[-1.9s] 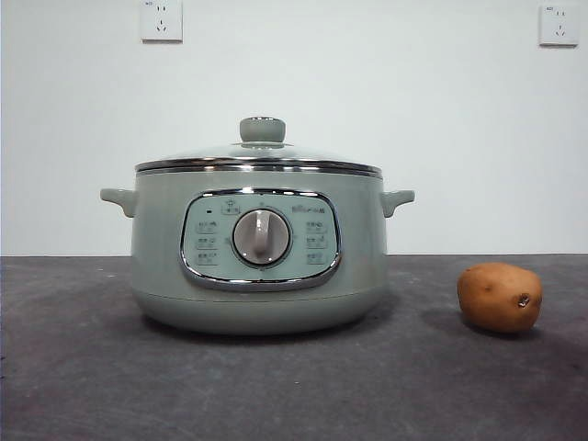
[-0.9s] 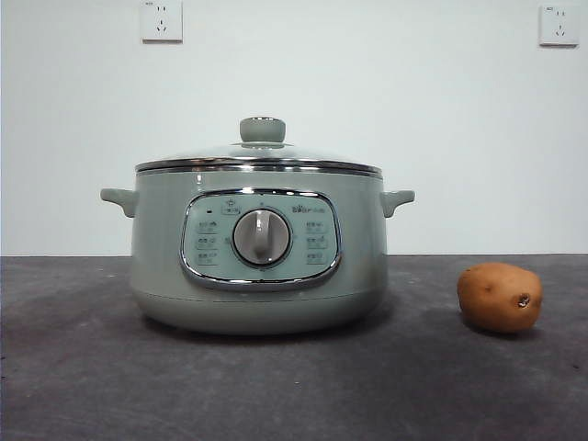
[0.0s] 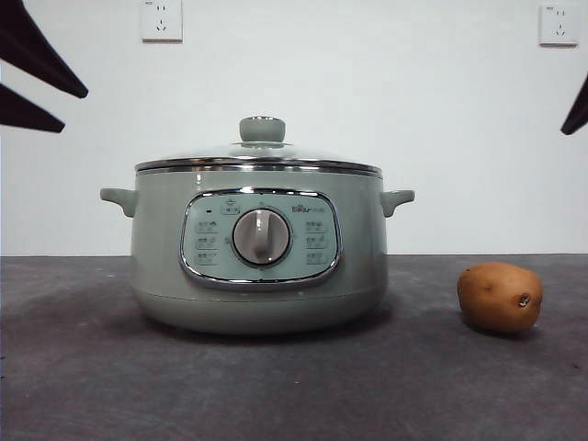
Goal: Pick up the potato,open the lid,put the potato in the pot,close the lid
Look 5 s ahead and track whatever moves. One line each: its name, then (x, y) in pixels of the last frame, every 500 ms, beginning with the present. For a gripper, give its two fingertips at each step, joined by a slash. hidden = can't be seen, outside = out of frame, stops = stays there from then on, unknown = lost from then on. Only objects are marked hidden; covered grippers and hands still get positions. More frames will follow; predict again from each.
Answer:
brown potato: (500, 298) (500, 298) (500, 298) (500, 298) (505, 298) (545, 232) (586, 108) (580, 61) (544, 28) (543, 27) (491, 10)
glass pot lid with green knob: (259, 152) (259, 152) (259, 152) (259, 152) (259, 152) (259, 152) (259, 152) (259, 152) (259, 152) (257, 149) (183, 80)
left gripper: (62, 128)/(85, 94) (49, 147)/(107, 62) (59, 143)/(115, 58) (67, 141)/(121, 55) (70, 150)/(124, 63) (115, 110)/(179, 44) (217, 121)/(282, 93) (229, 142)/(295, 132) (243, 141)/(285, 140) (243, 139)/(284, 138) outside
right gripper: (564, 132)/(586, 138) (516, 115)/(586, 135) (499, 194)/(586, 216) (466, 262)/(565, 282) (467, 302)/(548, 315) (510, 242)/(579, 243) outside (576, 37)/(586, 69) outside outside outside

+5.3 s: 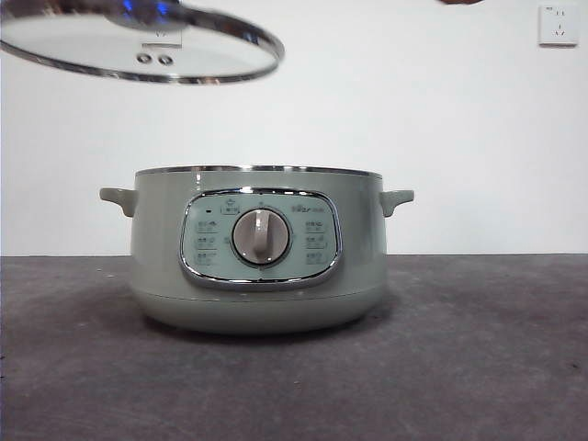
brown potato: (459, 0) (313, 79) (262, 188) hidden hidden hidden hidden hidden hidden hidden hidden
glass pot lid with green knob: (138, 38) (47, 7) (11, 16) (11, 17) (29, 28) (136, 84) (217, 127) (248, 145) (262, 153) stops
left gripper: outside outside outside outside outside (185, 90)/(226, 93) (204, 106)/(246, 107) (235, 132)/(278, 131) (248, 143)/(289, 141) (224, 116)/(278, 106) (186, 65)/(252, 40)
right gripper: outside (274, 72)/(329, 105) (236, 183)/(285, 200) (219, 229)/(279, 243) (239, 99)/(324, 125) outside outside outside outside outside outside

